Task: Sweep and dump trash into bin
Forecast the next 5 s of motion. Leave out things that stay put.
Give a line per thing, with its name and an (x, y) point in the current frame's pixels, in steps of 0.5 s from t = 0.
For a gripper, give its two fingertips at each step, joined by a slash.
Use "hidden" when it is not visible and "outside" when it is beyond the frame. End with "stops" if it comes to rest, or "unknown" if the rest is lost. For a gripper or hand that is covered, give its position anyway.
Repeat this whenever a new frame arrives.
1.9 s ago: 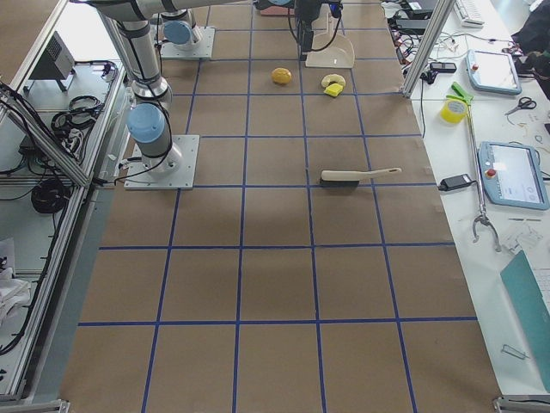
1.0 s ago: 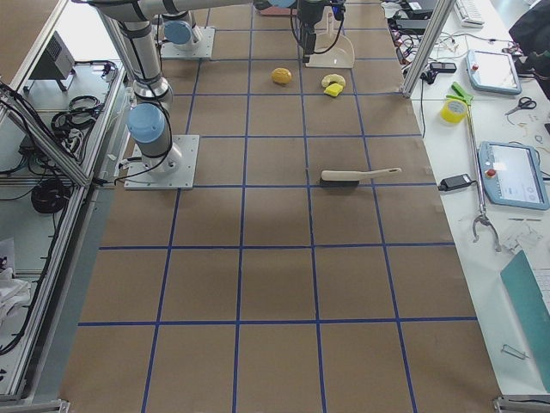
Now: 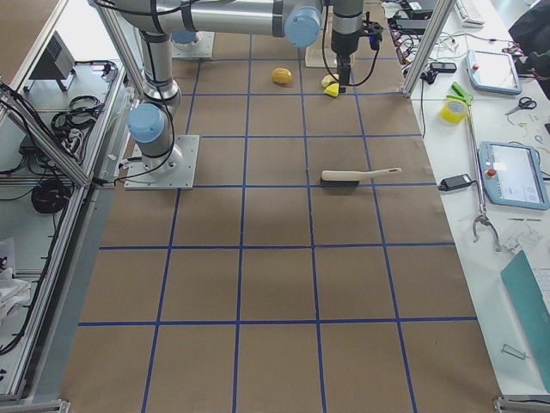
cream hand brush with dark bristles: (354, 176) (354, 176) (354, 176) (354, 176) (354, 176) (354, 176) (354, 176) (354, 173) (356, 166) (356, 142) (354, 123)
robot's left gripper: outside (298, 1)/(314, 6) (311, 9)/(329, 10) (320, 14)/(337, 13) (324, 19)/(341, 18) (324, 25)/(341, 24) (325, 27)/(340, 26) (330, 29)/(336, 28) (331, 22)/(338, 22) (331, 18)/(337, 18) (329, 27)/(335, 27)
robot's right gripper: (341, 76)/(342, 94) (366, 110)/(368, 129) (383, 150)/(384, 170) (386, 167)/(387, 186) (382, 169)/(383, 187) (380, 168)/(381, 184) (381, 171)/(382, 181) (381, 174)/(382, 179) (384, 164)/(385, 170) (383, 137)/(383, 143) (381, 119)/(381, 124)

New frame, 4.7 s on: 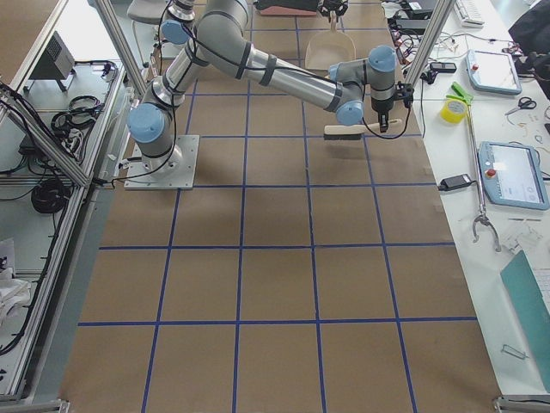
cream hand brush with dark bristles: (356, 130) (352, 117) (349, 104) (348, 96) (349, 90) (346, 82) (338, 71) (337, 66) (329, 65) (315, 70) (300, 74)
robot's left gripper: (330, 23)/(337, 23) (328, 28)/(334, 28) (327, 29)/(333, 29) (327, 30)/(333, 29) (327, 29)/(333, 29) (327, 30)/(333, 29) (327, 30)/(333, 30) (327, 30)/(333, 30) stops
robot's right gripper: (383, 128)/(383, 133) (379, 114)/(379, 119) (374, 102)/(373, 107) (372, 98)/(371, 102) (371, 93)/(370, 97) (374, 84)/(372, 89) (366, 73)/(364, 77) (361, 63)/(359, 68) (358, 65)/(356, 69) (347, 72)/(346, 76) (328, 81)/(326, 84)

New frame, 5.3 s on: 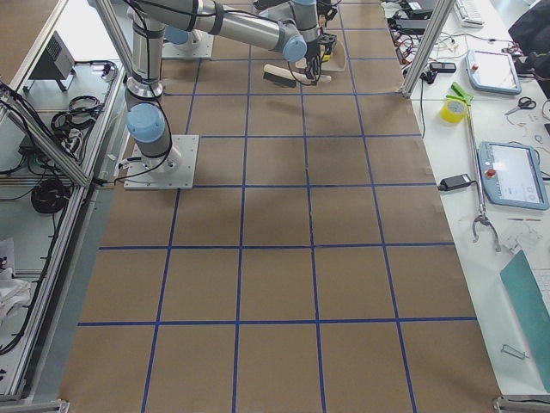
cream hand brush with dark bristles: (291, 77) (284, 81) (284, 82) (285, 82) (289, 79) (295, 73) (301, 68) (299, 66) (298, 64) (297, 64) (307, 79)
beige dustpan: (322, 51) (313, 46) (305, 48) (296, 50) (291, 52) (290, 54) (290, 56) (290, 56) (290, 56) (291, 55) (295, 46)
orange potato-like lump: hidden (281, 76) (281, 75) (282, 74) (282, 74) hidden hidden hidden hidden (293, 54) hidden
yellow sponge piece: (325, 57) hidden hidden hidden hidden hidden hidden hidden hidden (297, 54) hidden
robot's left gripper: (319, 28)/(325, 28) (310, 22)/(316, 22) (295, 28)/(301, 28) (285, 33)/(291, 32) stops
robot's right gripper: (317, 82)/(315, 86) (307, 87)/(305, 91) (303, 86)/(301, 90) (307, 87)/(305, 91) (313, 83)/(311, 87) (319, 79)/(318, 83) (324, 70)/(322, 74) (323, 66)/(321, 70) (319, 65)/(318, 69) (320, 66)/(319, 70) (329, 76)/(328, 79)

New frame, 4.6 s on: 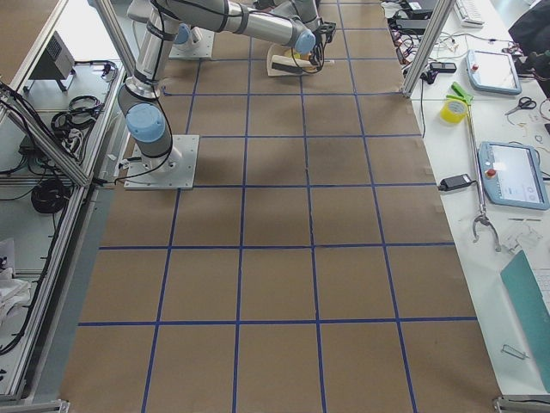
cream hand brush with dark bristles: (297, 64) (309, 83) (320, 102) (335, 125) (350, 150) (358, 163) (359, 167) (359, 169) stops
beige dustpan: (291, 55) (296, 44) (301, 33) hidden hidden hidden hidden hidden hidden hidden hidden
robot's left gripper: (286, 33)/(292, 32) (286, 36)/(292, 35) (296, 21)/(302, 20) outside outside outside outside outside outside outside outside
robot's right gripper: (321, 67)/(320, 71) (331, 78)/(330, 82) (347, 102)/(347, 106) (369, 135)/(369, 141) (385, 156)/(386, 162) (386, 161)/(387, 167) (387, 164)/(388, 169) (386, 165)/(387, 171) (386, 167)/(387, 172) (383, 165)/(385, 175) (383, 160)/(387, 176)

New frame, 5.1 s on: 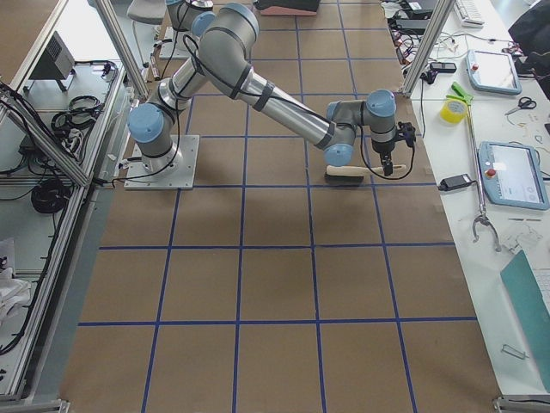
beige dustpan: hidden hidden hidden hidden hidden hidden (326, 36) (328, 46) (329, 49) stops
robot's left gripper: outside outside outside outside outside (327, 2)/(333, 1) (328, 16)/(334, 16) (329, 26)/(335, 26) stops
robot's right gripper: (383, 159)/(387, 176) (379, 146)/(383, 164) (355, 99)/(358, 118) (333, 65)/(336, 83) (321, 62)/(325, 80) (317, 65)/(321, 83) stops

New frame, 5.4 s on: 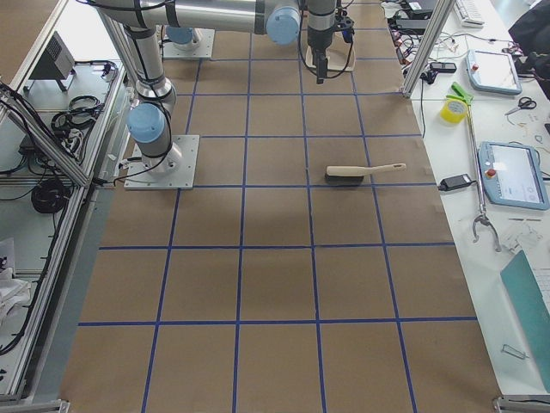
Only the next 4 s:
robot's left gripper: (329, 30)/(335, 30) (329, 30)/(335, 29) (328, 28)/(335, 28) (329, 20)/(340, 20) (330, 7)/(346, 10) (324, 2)/(333, 11) outside/(317, 6) outside outside

